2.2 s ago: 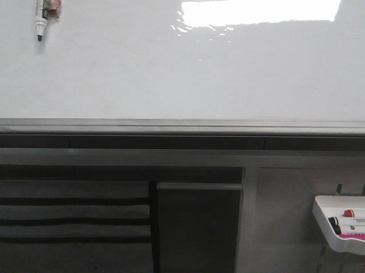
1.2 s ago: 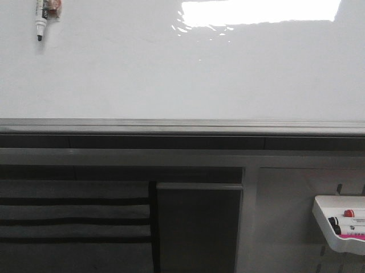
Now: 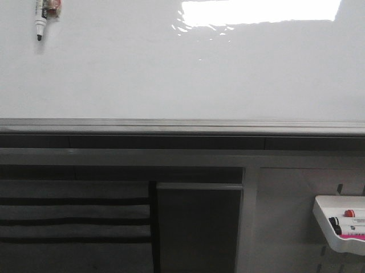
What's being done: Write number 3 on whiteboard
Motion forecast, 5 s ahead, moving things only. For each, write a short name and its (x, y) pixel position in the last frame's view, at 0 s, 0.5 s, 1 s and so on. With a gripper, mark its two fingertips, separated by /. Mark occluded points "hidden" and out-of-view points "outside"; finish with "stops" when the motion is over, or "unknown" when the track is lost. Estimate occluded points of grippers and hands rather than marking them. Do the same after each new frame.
black marker with taped red magnet: (44, 13) (44, 13) (44, 13) (44, 13) (44, 13) (44, 13) (43, 12) (37, 10) (53, 9) (98, 13) (100, 13)
left gripper: outside outside outside outside outside (46, 18)/(6, 8) (55, 25)/(19, 22) (36, 30)/(19, 18) (38, 40)/(35, 19) (70, 55)/(74, 29) (72, 56)/(76, 30)
right gripper: outside outside outside outside outside outside outside outside outside (202, 7)/(190, 1) (153, 6)/(144, 0)

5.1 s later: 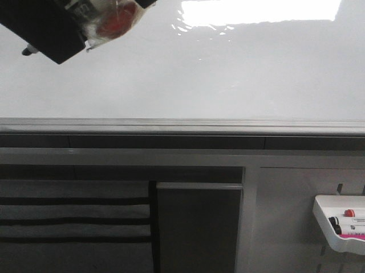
black marker with taped red magnet: (100, 14) (102, 13) (132, 2) (277, 22) (239, 12) (208, 25) (211, 49) (206, 58) (214, 49) (213, 29) (178, 22)
left gripper: (72, 56)/(76, 31) (72, 56)/(76, 31) outside outside outside outside outside outside outside outside (87, 43)/(84, 10)
right gripper: (144, 6)/(136, 0) (145, 5)/(137, 0) outside (338, 23)/(327, 5) outside (228, 32)/(213, 28) (233, 43)/(218, 40) (228, 51)/(213, 49) (239, 44)/(225, 37) (248, 28)/(234, 12) (222, 24)/(204, 5)

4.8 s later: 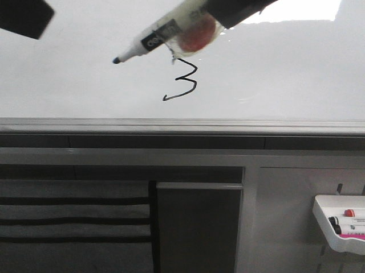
black marker with taped red magnet: (182, 24) (172, 20) (170, 19) (159, 20) (89, 16) (23, 19) (37, 43) (39, 46) (38, 49) stops
left gripper: (46, 27)/(42, 3) (146, 66)/(142, 20) (146, 56)/(141, 21) (136, 54)/(132, 23) (80, 39)/(76, 19) (27, 37)/(21, 10) (38, 66)/(38, 37) (40, 69)/(40, 39) (43, 69)/(40, 38) outside outside
right gripper: (226, 25)/(209, 7) (216, 22)/(197, 3) (213, 20)/(196, 3) (214, 22)/(196, 5) outside outside outside outside outside outside outside

